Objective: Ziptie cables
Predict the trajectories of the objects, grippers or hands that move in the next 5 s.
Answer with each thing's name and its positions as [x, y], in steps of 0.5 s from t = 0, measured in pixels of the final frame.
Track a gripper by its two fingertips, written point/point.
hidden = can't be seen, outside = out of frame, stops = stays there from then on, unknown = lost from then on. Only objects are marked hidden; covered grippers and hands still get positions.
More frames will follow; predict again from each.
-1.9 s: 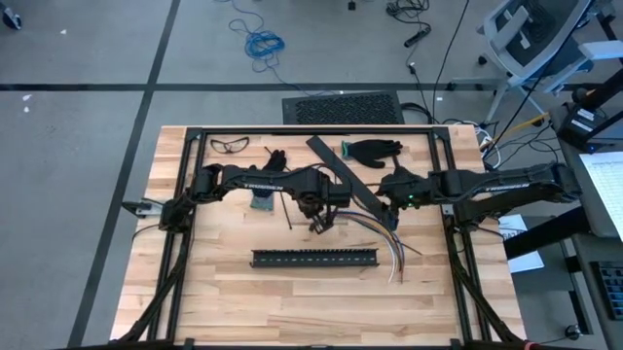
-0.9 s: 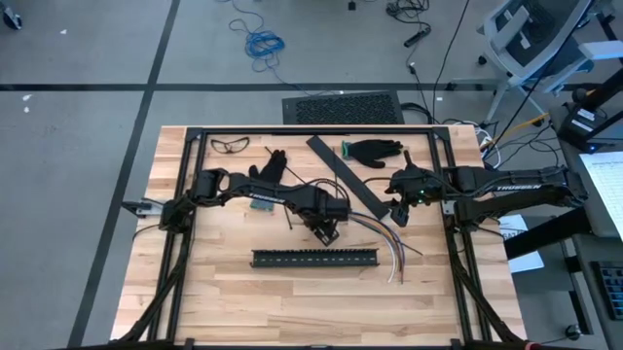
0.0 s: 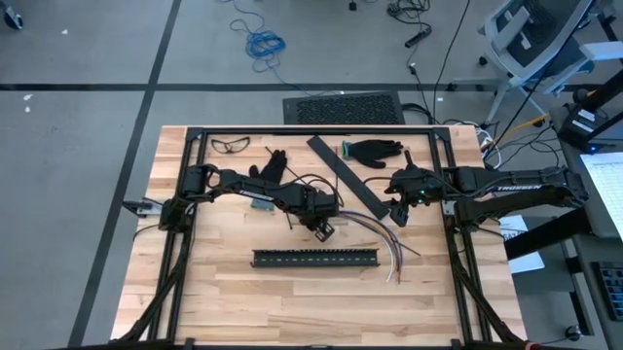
bundle of multicolored wires: [368, 225] [362, 223] [358, 219] [355, 217] [352, 216] [352, 216] [352, 216] [352, 216] [353, 216] [354, 215] [356, 210]
black zip tie: [381, 232] [375, 231] [371, 231] [367, 229] stops
robot's left gripper: [310, 224]/[312, 226] [309, 212]/[310, 214] [311, 204]/[311, 204] [311, 200]/[311, 200] [317, 192]/[317, 192] [316, 198]/[317, 200] [305, 206]/[309, 214] [300, 205]/[305, 213] [301, 209]/[301, 210] [305, 203]/[306, 203] [317, 191]/[317, 192]
robot's right gripper: [380, 202]/[385, 192] [377, 200]/[382, 190] [364, 201]/[368, 191] [351, 203]/[355, 190] [341, 206]/[347, 192] [362, 191]/[369, 178] [369, 183]/[376, 171] [368, 183]/[376, 171] [366, 182]/[374, 170] [370, 174]/[378, 162] [366, 191]/[372, 179]

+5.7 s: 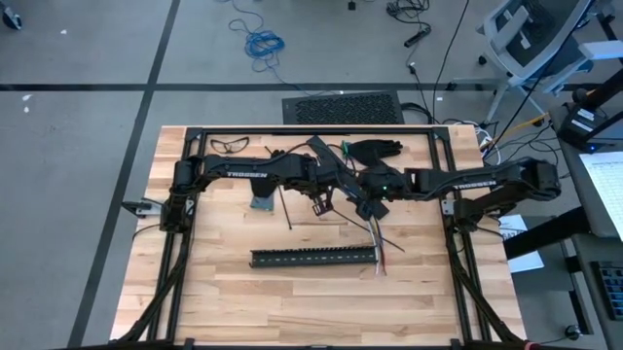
bundle of multicolored wires: [358, 202] [361, 200] [361, 195] [356, 189] [348, 185] [346, 181] [347, 176] [347, 171] [348, 162] [348, 150] [349, 142]
black zip tie: [365, 228] [365, 228] [365, 228] [362, 225] [356, 221] stops
robot's left gripper: [319, 184]/[319, 184] [320, 182]/[321, 183] [324, 175]/[324, 176] [316, 170]/[316, 171] [310, 153]/[310, 154] [318, 157]/[319, 157] [325, 150]/[326, 150] [326, 138]/[326, 138] [323, 128]/[323, 129] [323, 122]/[324, 123] [326, 115]/[326, 115]
robot's right gripper: [348, 197]/[355, 182] [343, 195]/[351, 181] [345, 189]/[350, 182] [346, 187]/[346, 186] [347, 191]/[349, 187] [340, 185]/[344, 181] [343, 181]/[343, 181] [343, 180]/[343, 180] [345, 182]/[346, 181] [344, 182]/[347, 178] [337, 173]/[342, 167]

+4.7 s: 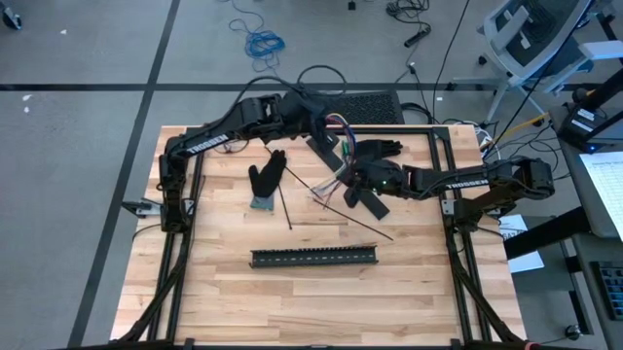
bundle of multicolored wires: [349, 145] [350, 141] [355, 142] [351, 144] [347, 148] [348, 151] [350, 150] [350, 162] [350, 177] [353, 180] [356, 184]
robot's left gripper: [325, 116]/[325, 117] [322, 114]/[322, 115] [326, 117]/[326, 117] [320, 119]/[320, 120] [324, 129]/[324, 130] [319, 132]/[319, 132] [325, 129]/[325, 129] [320, 127]/[320, 128] [317, 158]/[317, 158] [331, 150]/[331, 150] [324, 155]/[324, 155]
robot's right gripper: [338, 176]/[342, 171] [339, 168]/[345, 160] [339, 155]/[347, 147] [340, 153]/[346, 147] [333, 165]/[336, 158] [341, 175]/[342, 168] [342, 187]/[341, 180] [350, 202]/[346, 196] [352, 205]/[348, 199] [346, 216]/[341, 210] [351, 226]/[344, 221]

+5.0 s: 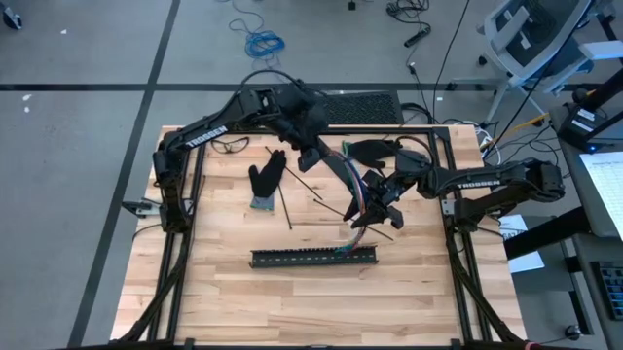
bundle of multicolored wires: [355, 183] [359, 200] [358, 211] [356, 223] [353, 233] [350, 233] [350, 228] [355, 214] [358, 183] [358, 166] [357, 164]
robot's left gripper: [325, 153]/[325, 154] [322, 176]/[322, 176] [317, 201]/[317, 201] [315, 215]/[315, 216] [309, 230]/[310, 231] [315, 229]/[316, 229] [322, 220]/[323, 221] [332, 195]/[332, 195] [332, 152]/[332, 153] [323, 122]/[323, 122] [312, 129]/[313, 130]
robot's right gripper: [350, 226]/[344, 220] [356, 234]/[349, 230] [360, 242]/[353, 238] [365, 256]/[358, 252] [367, 265]/[361, 260] [360, 262]/[354, 257] [352, 258]/[347, 252] [350, 253]/[345, 248] [354, 222]/[346, 216] [360, 207]/[352, 200] [367, 216]/[358, 210]

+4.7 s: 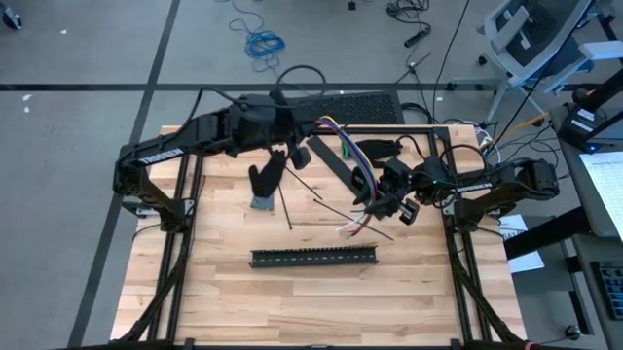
bundle of multicolored wires: [358, 157] [355, 169] [348, 186] [341, 203] [333, 219] [329, 231] [327, 239] [328, 243] stops
robot's left gripper: [316, 117]/[317, 118] [306, 140]/[307, 140] [299, 171]/[299, 171] [290, 201]/[291, 201] [281, 225]/[281, 226] [276, 237]/[276, 237] [276, 252]/[276, 253] [276, 254]/[276, 255] [275, 261]/[275, 261] [264, 257]/[267, 266] [268, 252]/[272, 263]
robot's right gripper: [363, 209]/[355, 203] [369, 222]/[360, 217] [370, 229]/[361, 225] [365, 244]/[357, 241] [358, 253]/[352, 249] [350, 258]/[349, 257] [351, 260]/[350, 259] [357, 262]/[357, 261] [361, 263]/[361, 263] stops

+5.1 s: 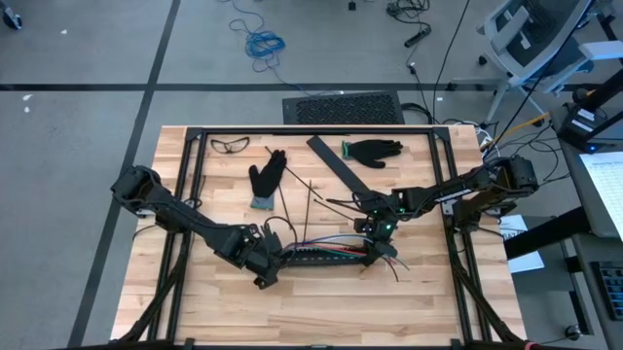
bundle of multicolored wires: [332, 244] [333, 245] [334, 245] [334, 245] [333, 244] [332, 244] [330, 244] [324, 246] [318, 246] stops
black slotted cable duct: [311, 257] [311, 257] [311, 257] [310, 258] [309, 256] [308, 254] [307, 252] [304, 249] [298, 246] stops
robot's left gripper: [269, 251]/[273, 262] [269, 251]/[273, 262] [281, 244]/[285, 254] [295, 225]/[299, 234] [295, 236]/[299, 245] [294, 239]/[299, 248] [299, 241]/[299, 242] [278, 239]/[279, 240] [272, 239]/[272, 240] [270, 237]/[272, 245] [267, 226]/[269, 237]
robot's right gripper: [365, 265]/[364, 265] [369, 273]/[366, 268] [371, 274]/[367, 267] [372, 275]/[368, 267] [372, 275]/[368, 267] [372, 275]/[368, 267] [372, 275]/[368, 267] [373, 275]/[368, 268] [382, 277]/[379, 270] stops

